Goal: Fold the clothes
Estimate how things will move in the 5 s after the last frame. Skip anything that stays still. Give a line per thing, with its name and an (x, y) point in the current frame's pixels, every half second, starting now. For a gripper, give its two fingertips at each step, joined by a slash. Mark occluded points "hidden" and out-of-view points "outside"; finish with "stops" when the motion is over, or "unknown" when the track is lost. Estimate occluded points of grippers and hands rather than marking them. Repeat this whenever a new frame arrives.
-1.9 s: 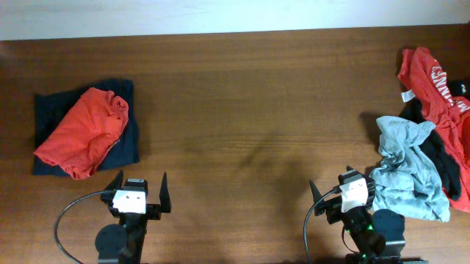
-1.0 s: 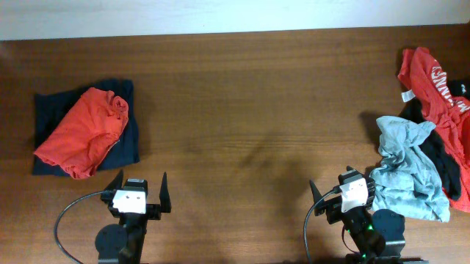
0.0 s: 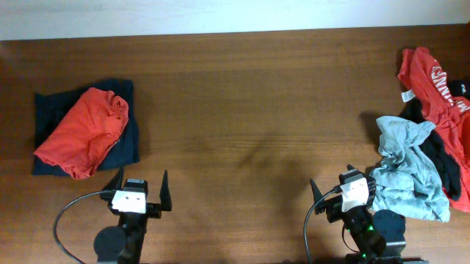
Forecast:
red T-shirt with white print: (448, 117) (448, 117) (448, 117) (448, 117) (448, 117) (448, 117) (448, 117) (448, 117) (450, 111) (423, 110) (390, 99)
black garment: (439, 139) (439, 139) (439, 139) (439, 139) (439, 139) (439, 139) (439, 139) (439, 139) (439, 139) (439, 132) (437, 128)
robot's left gripper: (122, 169)/(163, 171) (126, 167)/(166, 171) (108, 142)/(154, 145) (128, 89)/(168, 93) (141, 99)/(178, 103) (141, 98)/(178, 103) (141, 98)/(177, 102) (138, 97)/(175, 101) (138, 97)/(175, 101) (138, 97)/(175, 101) (159, 96)/(191, 104)
robot's right gripper: (312, 180)/(348, 167) (303, 178)/(338, 155) (304, 170)/(337, 152) (308, 142)/(341, 132) (380, 111)/(410, 131) (446, 120)/(462, 148) outside outside outside outside outside

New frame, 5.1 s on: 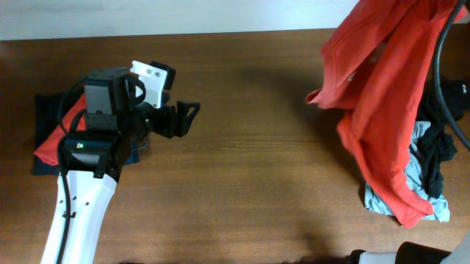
red T-shirt with white print: (383, 97) (338, 103) (314, 111) (328, 97) (353, 89) (321, 101) (288, 113) (282, 116) stops
robot's left gripper: (167, 96)/(195, 104) (189, 84)/(218, 100) (191, 63)/(222, 86) (185, 70)/(218, 91) (179, 68)/(214, 89) (158, 74)/(197, 89) (127, 77)/(172, 88) (165, 84)/(199, 95) (208, 93)/(227, 103) (206, 92)/(222, 100) (206, 86)/(222, 94)
robot's right gripper: outside outside outside outside outside (231, 5)/(232, 5) (180, 69)/(187, 67) (265, 49)/(288, 50) (306, 57)/(327, 62) stops

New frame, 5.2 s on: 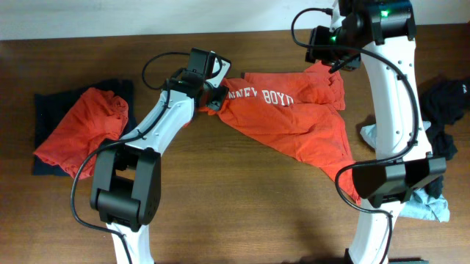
red T-shirt with white print: (282, 116) (282, 116) (282, 116) (282, 116) (282, 116) (282, 116) (282, 116) (282, 115) (266, 113) (208, 113) (199, 115)
robot's left gripper: (206, 86)/(222, 94) (212, 90)/(220, 93) (214, 82)/(214, 82) (211, 84)/(225, 89) (214, 93)/(225, 97) (211, 92)/(221, 96) (210, 88)/(220, 92) (212, 96)/(212, 96) (157, 49)/(157, 49) (116, 39)/(116, 39) (116, 39)/(116, 39)
robot's right gripper: (307, 57)/(329, 62) (307, 58)/(329, 63) (308, 61)/(330, 66) (308, 61)/(330, 66) (308, 62)/(330, 67) (308, 62)/(331, 67) (308, 62)/(331, 67) (309, 62)/(331, 67) (313, 68)/(339, 73) (301, 104)/(324, 107) (270, 125)/(288, 120)

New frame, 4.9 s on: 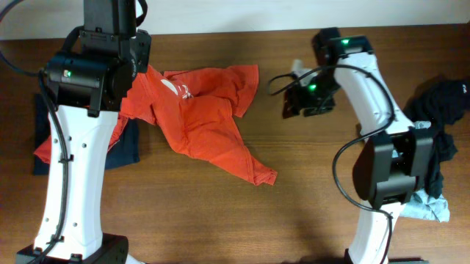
red T-shirt with white print: (199, 115) (199, 115) (199, 115) (203, 112) (224, 100) (229, 86) (213, 84) (213, 122) (214, 126) (225, 129) (236, 131)
robot's left gripper: (116, 39)/(116, 39) (116, 40)/(116, 40) (115, 42)/(115, 42) (116, 44)/(116, 44) (111, 43)/(111, 43) (92, 29)/(92, 29) (29, 24)/(29, 24) outside outside outside outside
robot's right gripper: (282, 117)/(302, 115) (229, 121)/(245, 110) (218, 116)/(236, 108) (227, 108)/(227, 108) (318, 50)/(318, 50) (360, 50)/(360, 50) (404, 49)/(404, 49) (422, 69)/(422, 69) (438, 85)/(439, 85) (446, 102)/(446, 102) (385, 64)/(386, 64)

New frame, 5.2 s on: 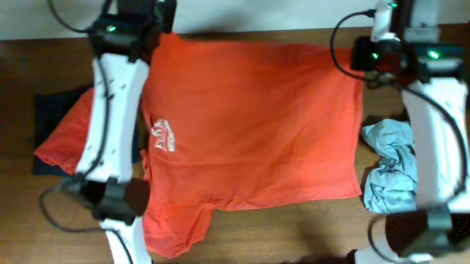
red T-shirt with white print: (241, 132) (239, 136) (237, 140) stops
light blue garment: (403, 174) (403, 174) (403, 174) (403, 174) (404, 175) (413, 180) (422, 185) (428, 189) stops
black garment: (437, 127) (437, 127) (437, 127) (438, 127) (439, 127) (446, 124) (449, 122) stops
robot's left gripper: outside/(156, 2) (108, 1)/(153, 12) (60, 46)/(121, 52) (131, 94)/(164, 97) (136, 102)/(169, 105) (136, 100)/(170, 103) (134, 100)/(171, 103) (133, 100)/(168, 104) (110, 125)/(151, 128) (129, 146)/(166, 146) (132, 147)/(170, 147)
robot's right gripper: (356, 53)/(364, 53) (361, 54)/(387, 58) (382, 76)/(411, 81) (368, 108)/(368, 108) (381, 149)/(381, 150) (418, 168)/(419, 168) (370, 136)/(370, 136) (321, 154)/(321, 154) (319, 132)/(323, 131) (327, 163)/(328, 163) (325, 179)/(326, 179)

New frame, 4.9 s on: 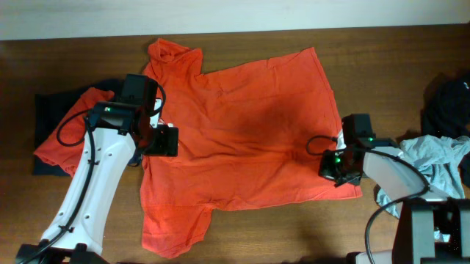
red T-shirt with white print: (236, 142) (239, 143) (239, 143) (239, 143) (239, 143) (239, 143) (248, 139) (255, 136) stops
robot's left gripper: (132, 147)/(170, 147) (132, 147)/(170, 147) (132, 145)/(170, 145) (137, 135)/(175, 135) (148, 130)/(185, 130) (148, 129)/(185, 130) (148, 129)/(185, 130) (148, 129)/(185, 129) (114, 104)/(159, 107) (84, 147)/(133, 141) (138, 202)/(174, 193)
robot's right gripper: (326, 174)/(326, 174) (332, 201)/(332, 201) (344, 196)/(344, 197) (342, 112)/(342, 112) (313, 82)/(314, 82) (301, 85)/(301, 85) (332, 85)/(332, 85) (342, 90)/(343, 90) (367, 50)/(386, 57) (375, 103)/(404, 114) (352, 136)/(378, 147)

